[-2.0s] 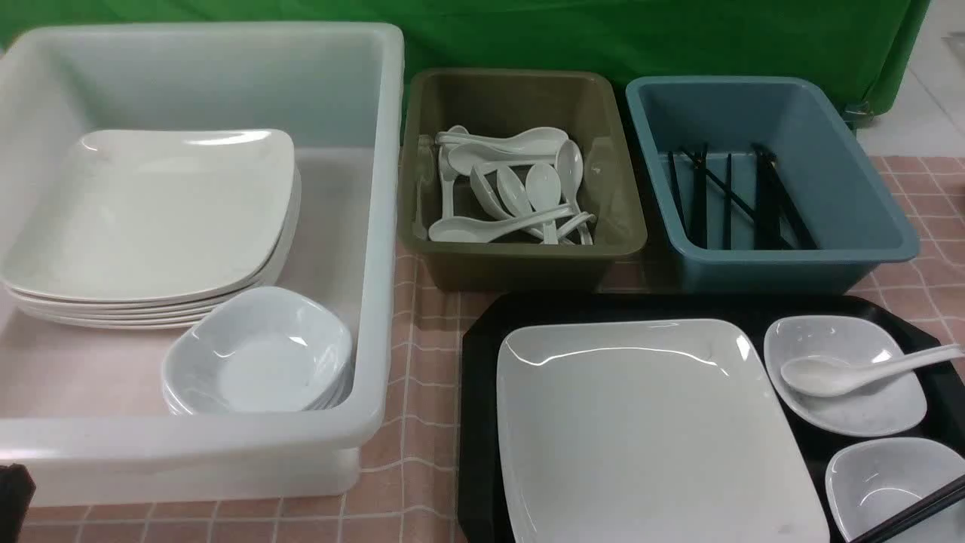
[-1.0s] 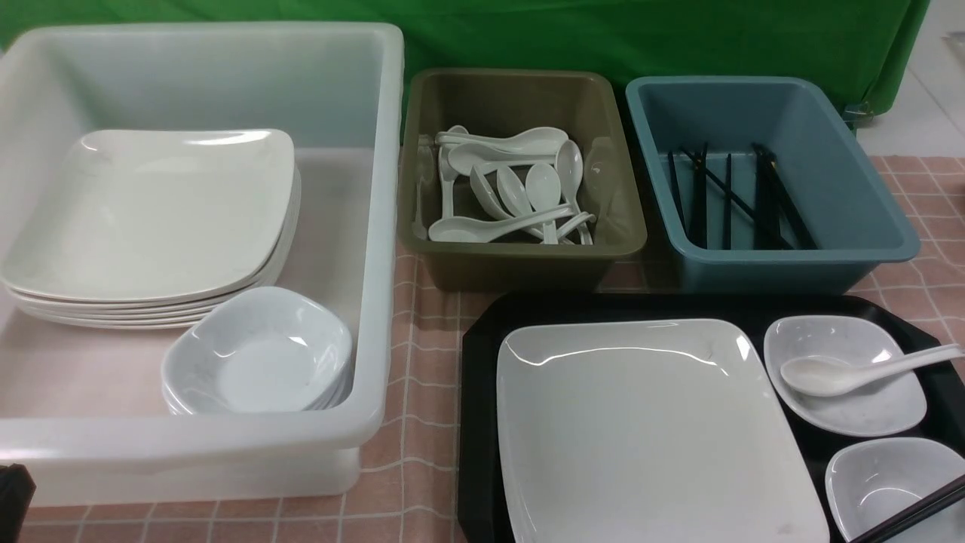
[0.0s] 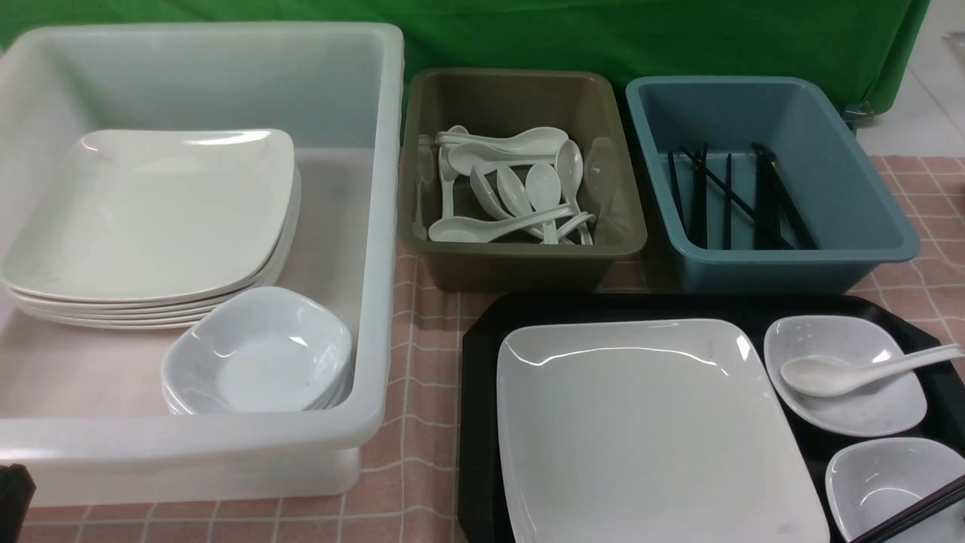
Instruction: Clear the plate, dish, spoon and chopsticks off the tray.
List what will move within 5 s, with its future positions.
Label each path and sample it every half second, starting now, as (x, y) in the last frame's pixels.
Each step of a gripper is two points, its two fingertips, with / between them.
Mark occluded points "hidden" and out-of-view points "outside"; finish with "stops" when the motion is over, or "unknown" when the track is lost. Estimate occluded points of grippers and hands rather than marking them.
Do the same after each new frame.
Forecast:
black chopsticks: (923, 507) (923, 507) (923, 507) (924, 510) (926, 512) (897, 353) (862, 152) (795, 134) (727, 189) (706, 199) (706, 199)
robot's right gripper: outside outside (897, 510)/(945, 535) (896, 491)/(953, 535) (900, 496)/(919, 513) (945, 435)/(963, 452) outside (794, 46)/(810, 50) (816, 128)/(852, 133) outside outside

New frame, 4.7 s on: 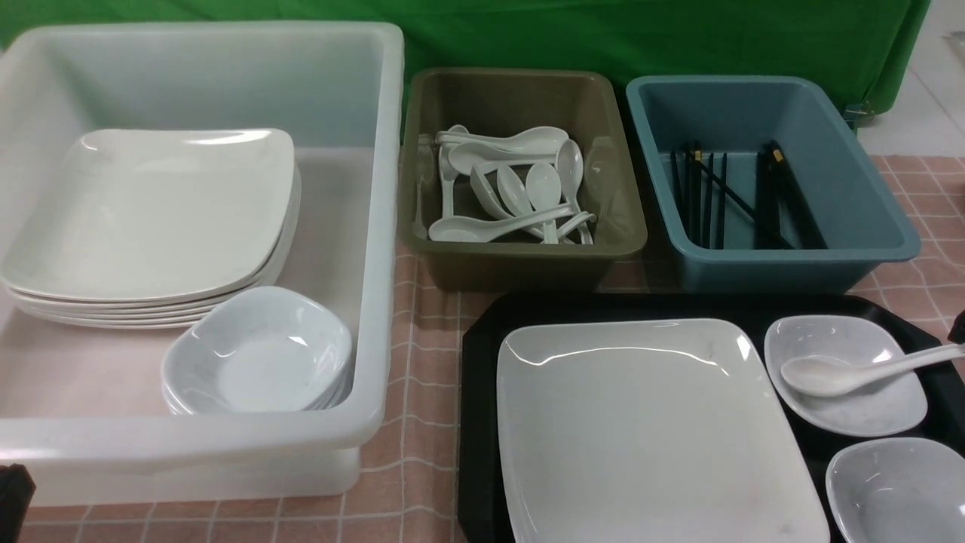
white soup spoon: (863, 370) (864, 370) (875, 378) (893, 387) (908, 347) (796, 168) (606, 139) (503, 202) stops
robot's right gripper: outside (950, 326)/outside (926, 327)/(963, 368) (944, 322)/(961, 337) outside outside outside outside/(612, 1) (932, 28)/(937, 26) outside outside

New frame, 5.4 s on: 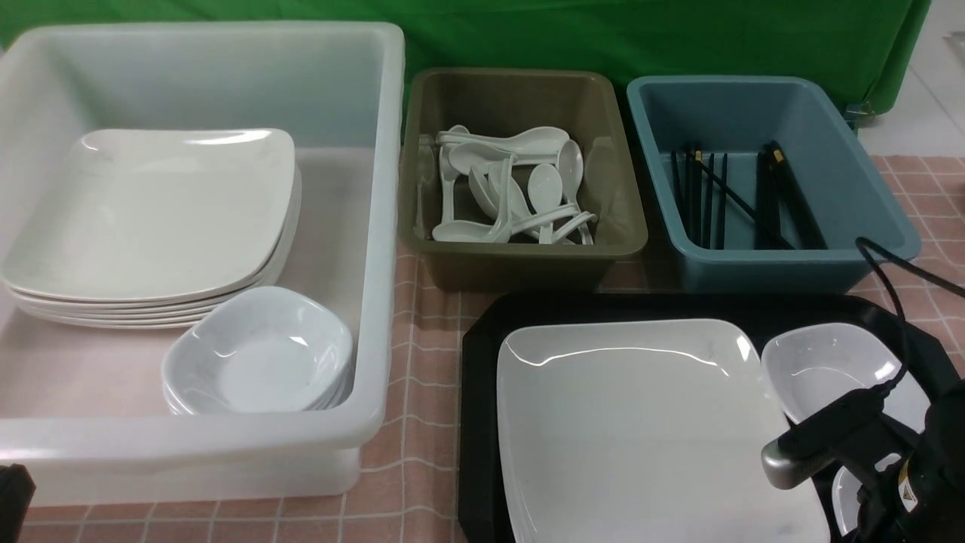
small white dish: (912, 511) (793, 361) (508, 233) (248, 279) (251, 329) (256, 348) stops
small white dish: (846, 386) (844, 383) (844, 383) (844, 383) (844, 383) (844, 383) (844, 383) (844, 383) (852, 368) (871, 331) (780, 284)
robot's right gripper: outside (911, 503)/(921, 497) (440, 179)/(447, 172) (244, 334)/(250, 324) (228, 380)/(263, 330) (278, 313)/(318, 252) (829, 114)/(832, 110) (879, 494)/(917, 442) (831, 484)/(845, 432) (852, 439)/(856, 424) (834, 286)/(843, 279)

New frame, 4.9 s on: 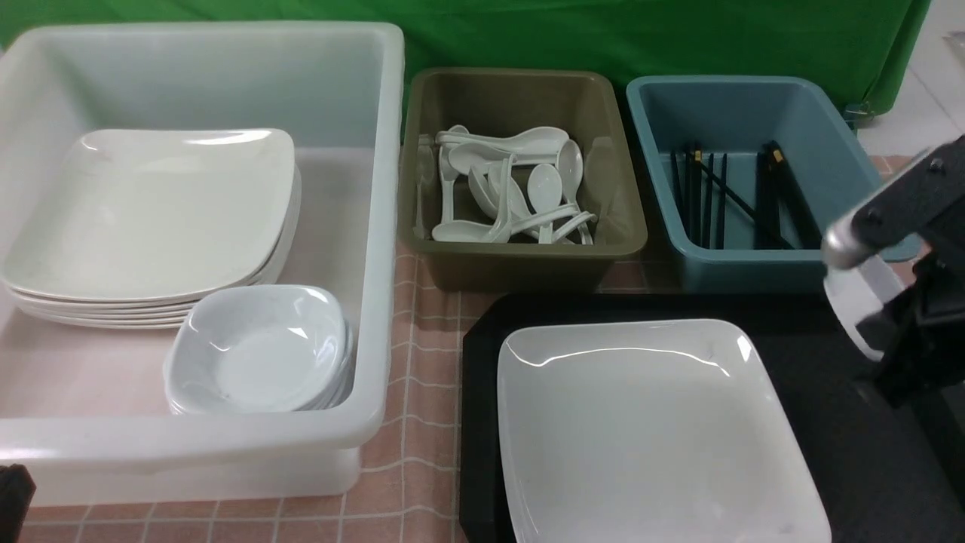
small white dish: (887, 302) (353, 216) (252, 335) stops
robot's left gripper: (14, 479)/(17, 479) (14, 479)/(17, 479) (14, 479)/(17, 479) (14, 479)/(17, 479) (14, 479)/(17, 479) (14, 479)/(16, 479) (1, 434)/(0, 432) outside (421, 410)/(426, 408) outside outside
robot's right gripper: (870, 324)/(880, 317) (397, 267)/(401, 252) (272, 375)/(272, 355) (315, 375)/(330, 289) (802, 167)/(806, 162) outside outside outside outside outside outside

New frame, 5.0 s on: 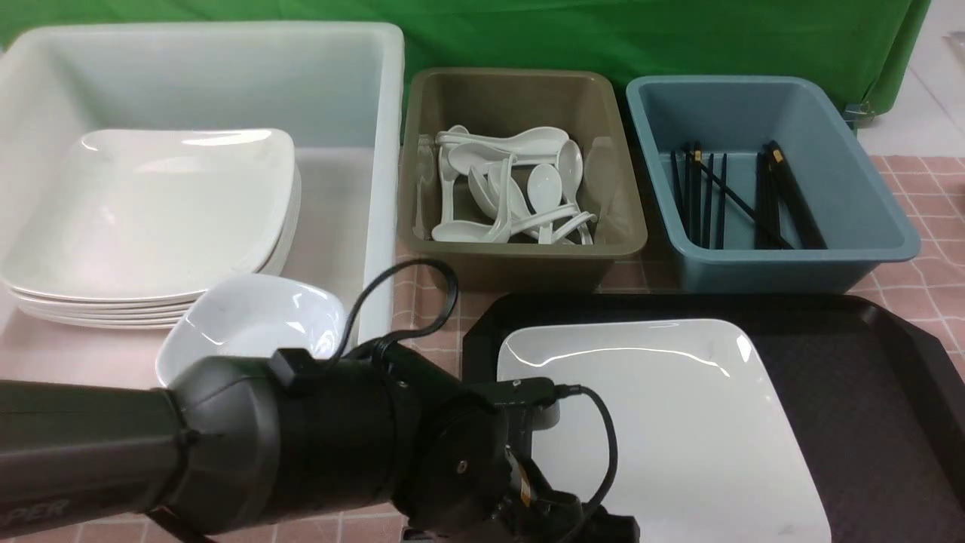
large white square plate: (654, 445) (689, 425) (703, 416) (725, 419) (748, 423) (636, 317) (352, 123) (180, 100) (120, 116) (133, 158) (147, 200)
robot's left gripper: outside (565, 524)/(630, 518) (580, 501)/(638, 479) (596, 508)/(620, 495) (625, 470)/(630, 469) (625, 354)/(631, 352) outside/(0, 25) outside outside outside outside

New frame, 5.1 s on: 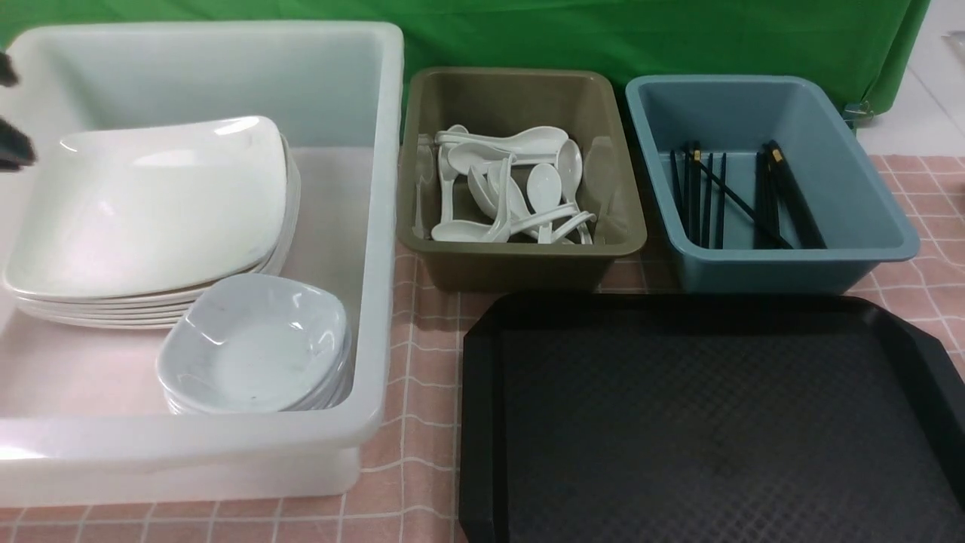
robot's left gripper: (20, 153)/(27, 150) (236, 179)/(236, 179) (273, 191)/(274, 191) (270, 195)/(271, 195) (268, 207)/(269, 207) (249, 234)/(250, 234) (254, 230)/(255, 230) (272, 217)/(273, 217) (380, 277)/(382, 277) (229, 332)/(230, 333) (113, 388)/(114, 389)

